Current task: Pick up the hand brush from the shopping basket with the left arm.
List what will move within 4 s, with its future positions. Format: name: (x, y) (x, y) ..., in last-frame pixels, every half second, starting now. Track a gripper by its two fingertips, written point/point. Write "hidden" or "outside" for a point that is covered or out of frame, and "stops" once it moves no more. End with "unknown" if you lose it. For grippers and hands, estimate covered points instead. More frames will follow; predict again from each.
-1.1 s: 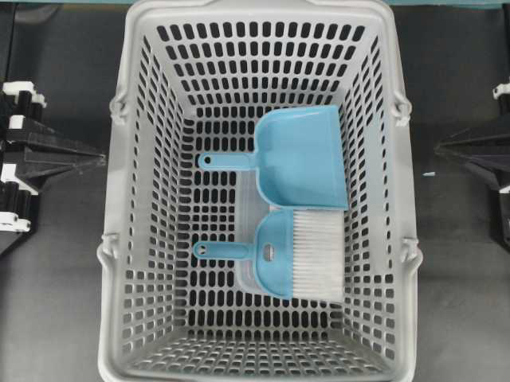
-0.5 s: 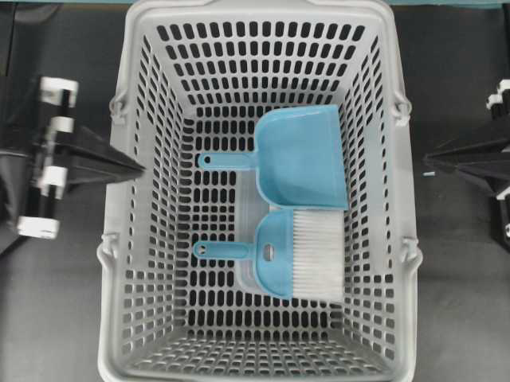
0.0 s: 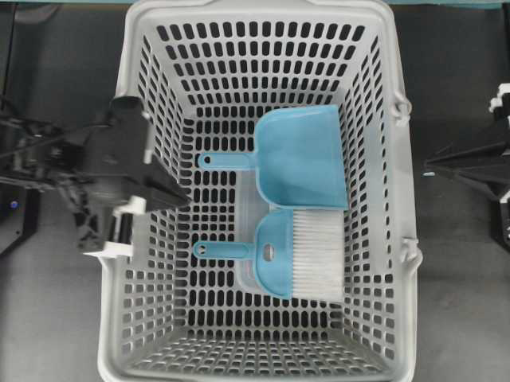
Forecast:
blue hand brush with white bristles: (277, 254) (277, 254) (277, 254) (278, 254) (281, 253) (283, 253) (287, 248) (291, 240) (294, 234)
robot's left gripper: (190, 198)/(189, 209) (228, 198)/(225, 257) (224, 223)/(224, 280) (219, 230)/(219, 282) (222, 243)/(221, 271) (226, 252)/(225, 270) (221, 235)/(219, 258) (223, 236)/(220, 258) (224, 227)/(224, 249)
robot's right gripper: (444, 179)/(442, 164) (450, 203)/(443, 139) (460, 202)/(451, 138) (457, 204)/(449, 141) stops

